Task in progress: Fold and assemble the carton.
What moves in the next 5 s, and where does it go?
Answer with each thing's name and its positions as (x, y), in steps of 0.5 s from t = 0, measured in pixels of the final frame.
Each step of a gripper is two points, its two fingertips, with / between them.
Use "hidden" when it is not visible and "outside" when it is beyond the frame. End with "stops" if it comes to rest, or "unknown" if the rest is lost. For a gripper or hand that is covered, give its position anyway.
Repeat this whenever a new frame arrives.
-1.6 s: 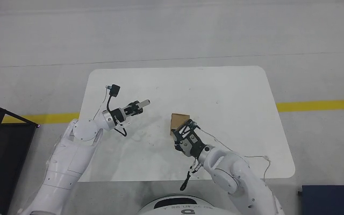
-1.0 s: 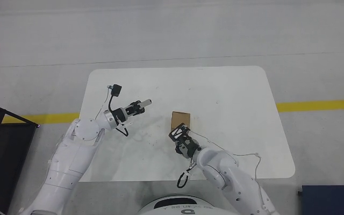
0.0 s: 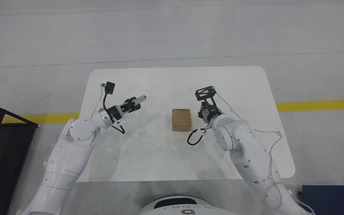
small brown cardboard carton: (182, 120) (169, 122) (160, 125) (154, 127) (152, 128) (152, 128) (152, 127) (153, 125) (154, 122) (154, 119) (154, 118)
robot's left gripper: (139, 102)/(146, 97) (130, 108)/(136, 103) (132, 107)/(135, 100) (139, 125)/(140, 110) (139, 125)/(144, 112) (137, 127)/(142, 114) (138, 126)/(143, 114) (139, 127)/(145, 115) (136, 123)/(139, 109) (136, 113)/(140, 102) (149, 99)/(155, 95)
robot's right gripper: (201, 106)/(201, 106) (179, 110)/(179, 110) (171, 107)/(172, 107) (182, 114)/(182, 114) (170, 123)/(170, 123) (154, 131)/(174, 117) (150, 134)/(168, 120) (152, 129)/(164, 120) (151, 126)/(165, 116) (150, 122)/(165, 111) (150, 131)/(168, 110)

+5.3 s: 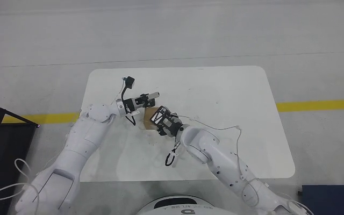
robot's left gripper: (154, 100)/(159, 94) (155, 101)/(159, 95) (155, 103)/(159, 97) (155, 104)/(159, 98) stops
robot's right gripper: (150, 128)/(166, 108) (150, 123)/(165, 108) (150, 129)/(166, 111) (151, 128)/(166, 112) (151, 129)/(167, 112) (149, 131)/(166, 113) (154, 129)/(169, 109) (150, 131)/(157, 116) (149, 131)/(152, 117) stops

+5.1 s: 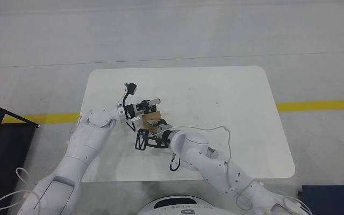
robot's right gripper: (149, 132)/(151, 118) (148, 134)/(151, 119) (149, 134)/(150, 119) (148, 137)/(148, 122) (145, 135)/(146, 121) (143, 133)/(149, 116) (143, 137)/(146, 122) (142, 133)/(143, 124) (141, 133)/(143, 123) (141, 135)/(143, 125) (142, 137)/(143, 127)

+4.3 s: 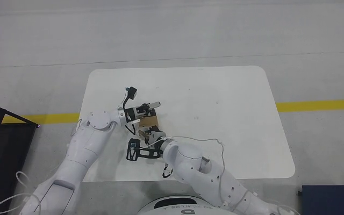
robot's left gripper: (155, 111)/(160, 103) (155, 112)/(160, 104) (154, 112)/(159, 104) (154, 112)/(159, 104) (154, 113)/(159, 104) (154, 113)/(160, 105) (154, 113)/(159, 105) (154, 114)/(159, 106) (153, 114)/(159, 106) (144, 95)/(137, 83) (139, 111)/(135, 99)
robot's right gripper: (141, 134)/(143, 124) (141, 135)/(143, 126) (142, 138)/(143, 128) (143, 140)/(144, 127) (141, 140)/(143, 127) (142, 143)/(144, 129) (140, 144)/(142, 129) (138, 144)/(143, 128) (139, 142)/(144, 126) (150, 140)/(163, 121) (151, 137)/(162, 125)

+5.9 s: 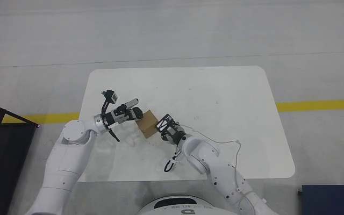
robot's right gripper: (155, 129)/(167, 118) (152, 128)/(164, 118) (151, 126)/(163, 116) (152, 126)/(163, 116) (149, 126)/(161, 116) (149, 125)/(160, 115) (148, 127)/(161, 116) (143, 129)/(164, 113) (144, 123)/(167, 109) stops

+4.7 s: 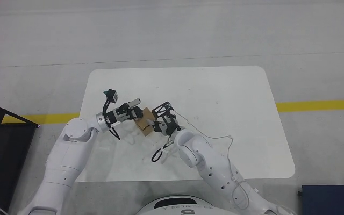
robot's left gripper: (142, 112)/(140, 100) (137, 106)/(133, 95) (136, 108)/(131, 97) (137, 112)/(132, 101) (136, 113)/(132, 102) (137, 113)/(132, 102) (139, 114)/(134, 103) (139, 113)/(135, 101) (139, 111)/(135, 99) (138, 109)/(134, 97) (139, 108)/(136, 96)
robot's right gripper: (145, 121)/(167, 108) (148, 125)/(168, 112) (149, 130)/(160, 125) (143, 129)/(155, 128) (148, 124)/(161, 124) (149, 122)/(164, 121) (147, 122)/(163, 120) (149, 122)/(166, 118) (149, 116)/(169, 111) (152, 114)/(173, 110) (151, 123)/(169, 119)

